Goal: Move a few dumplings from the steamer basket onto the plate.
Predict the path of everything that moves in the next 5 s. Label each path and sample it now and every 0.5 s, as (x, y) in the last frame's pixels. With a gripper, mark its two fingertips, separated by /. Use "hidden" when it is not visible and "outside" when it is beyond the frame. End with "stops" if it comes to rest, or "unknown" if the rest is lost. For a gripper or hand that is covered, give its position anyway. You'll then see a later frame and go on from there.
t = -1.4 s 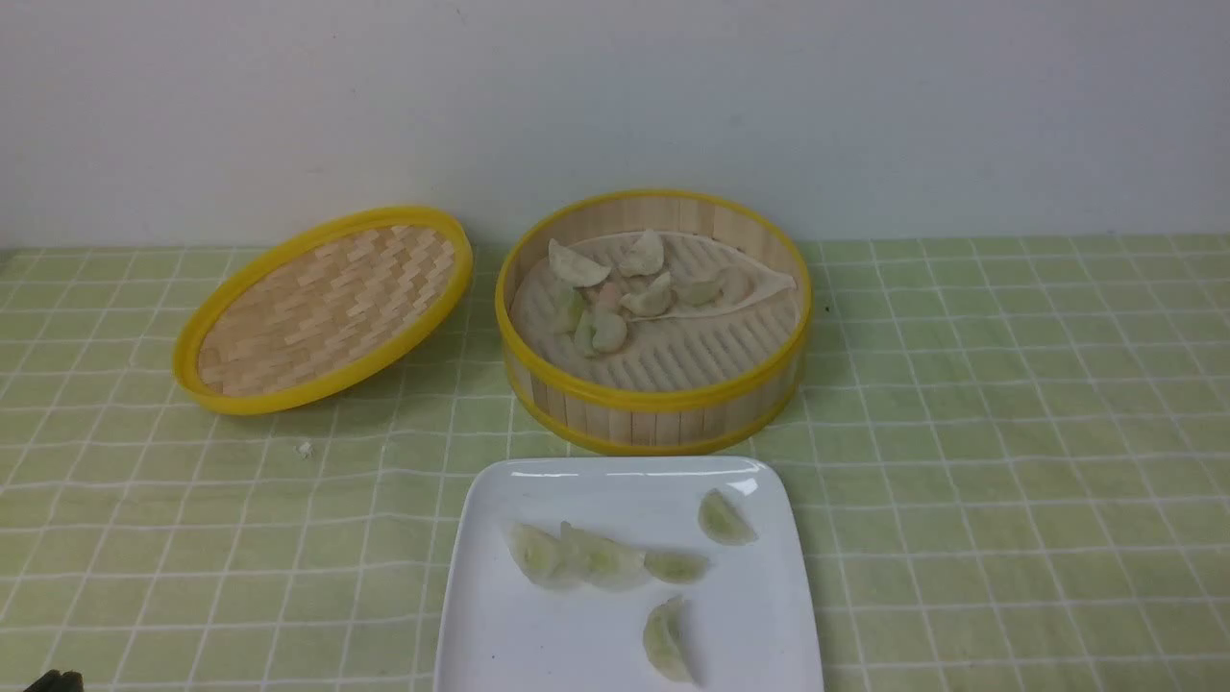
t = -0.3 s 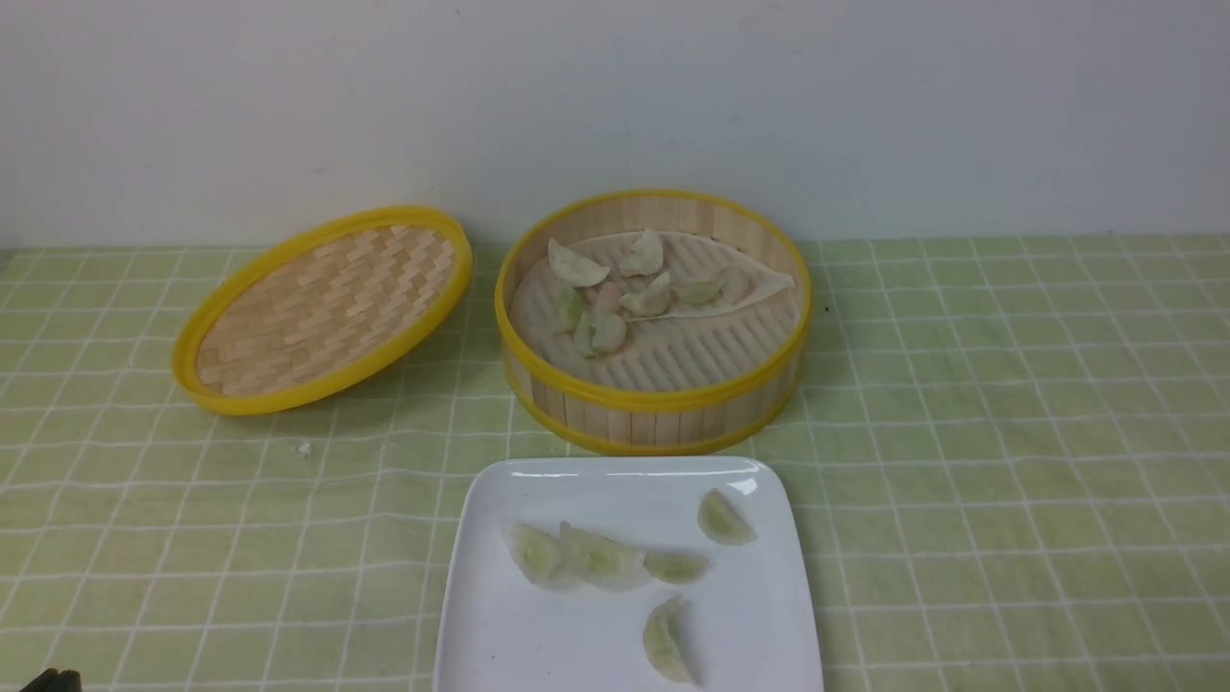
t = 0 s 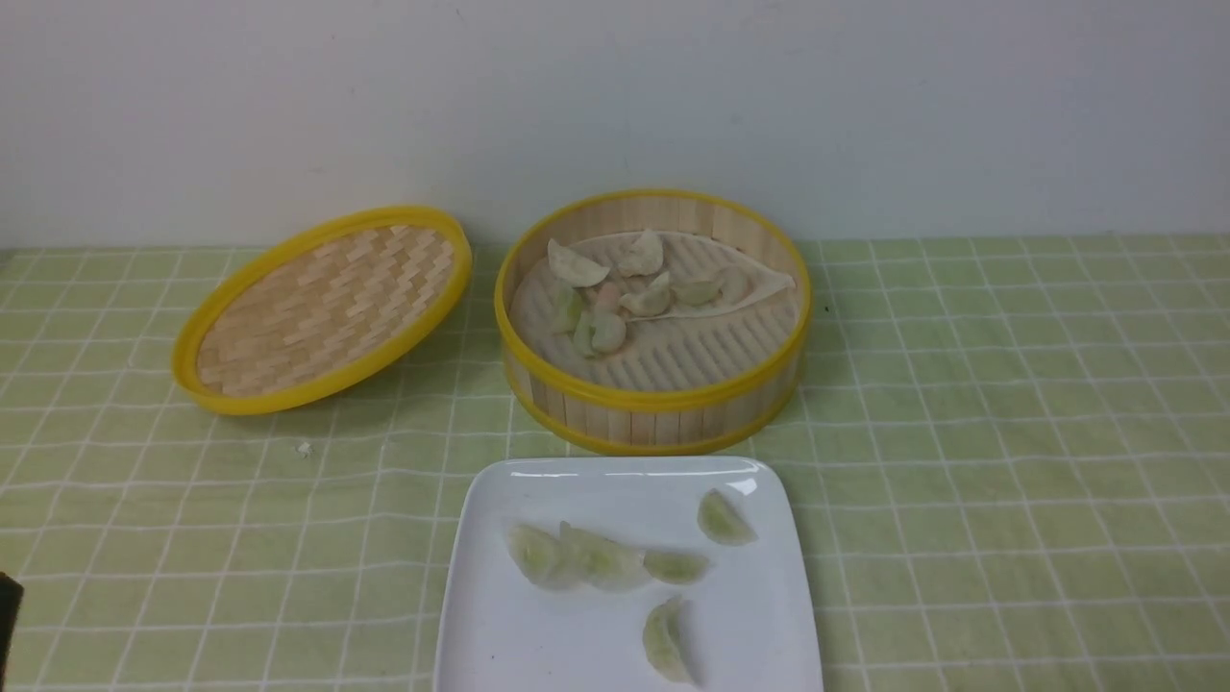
pale green dumpling: (569, 309) (569, 309) (569, 309) (569, 309) (569, 309) (569, 313) (552, 271) (559, 281) (567, 644) (623, 667) (646, 671)
robot's left gripper: (1, 593)/(1, 593) outside (306, 271)/(306, 271) (544, 293)/(544, 293) (574, 279)/(586, 284) (553, 294)/(598, 308) (556, 248)/(576, 253) (558, 266)/(580, 273) (585, 618)/(607, 631) (571, 613)/(620, 643) (589, 256)/(590, 256)

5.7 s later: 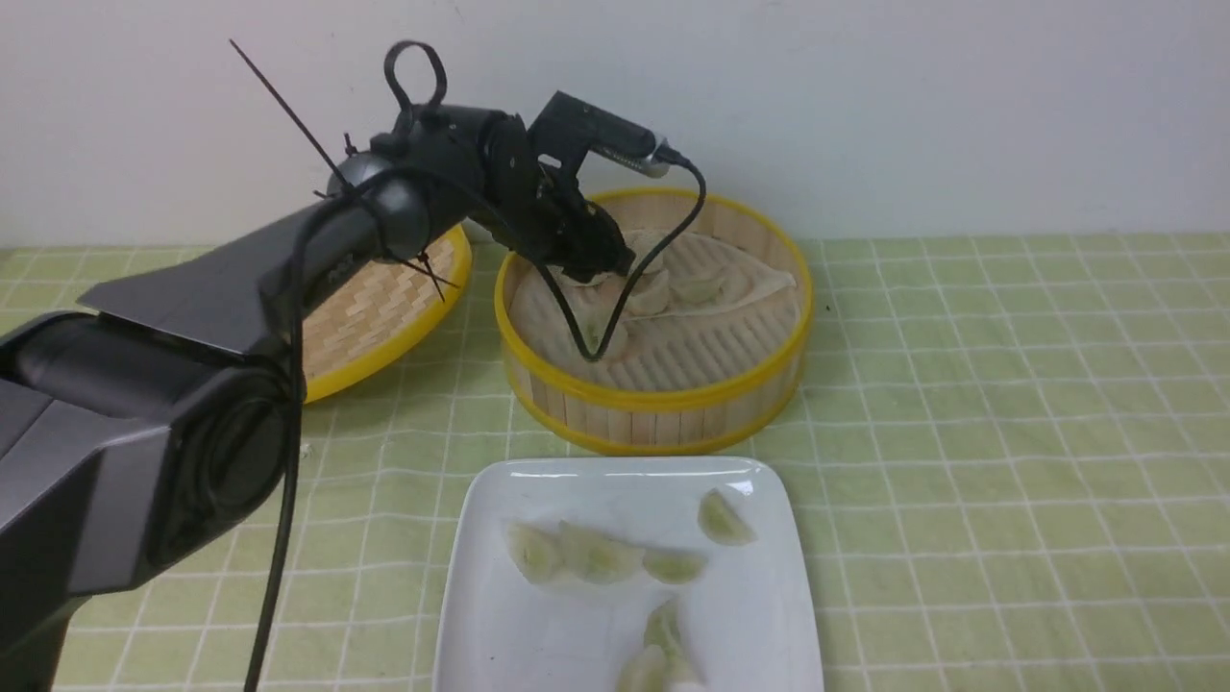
whitish dumpling: (578, 267) hidden hidden hidden hidden hidden hidden (567, 644) stops
robot's left gripper: (563, 240)/(604, 259) (556, 252)/(597, 276) (546, 229)/(570, 242) (483, 159)/(514, 172) (485, 554)/(517, 571) (557, 608)/(598, 633) (598, 510)/(640, 531) (570, 211)/(570, 211) (328, 237)/(328, 237) (296, 322)/(296, 322) (243, 331)/(243, 331)

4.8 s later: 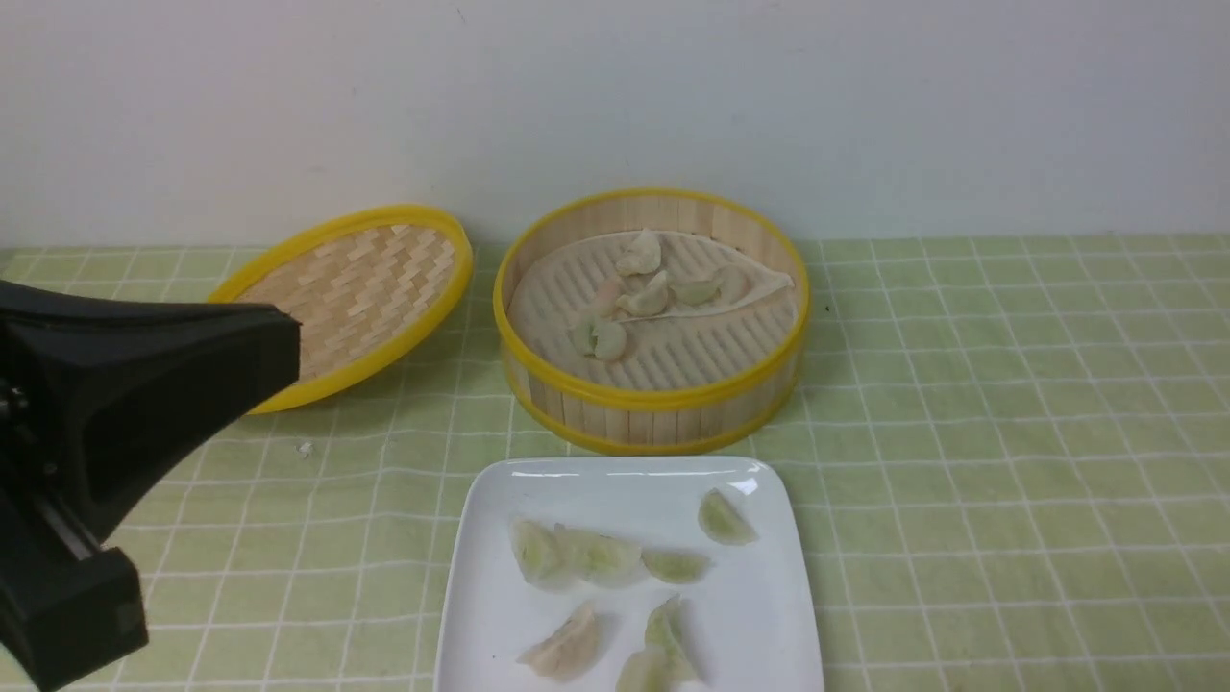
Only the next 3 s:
robot's left gripper: (295, 345)/(295, 345) (57, 405)/(57, 405) outside stops

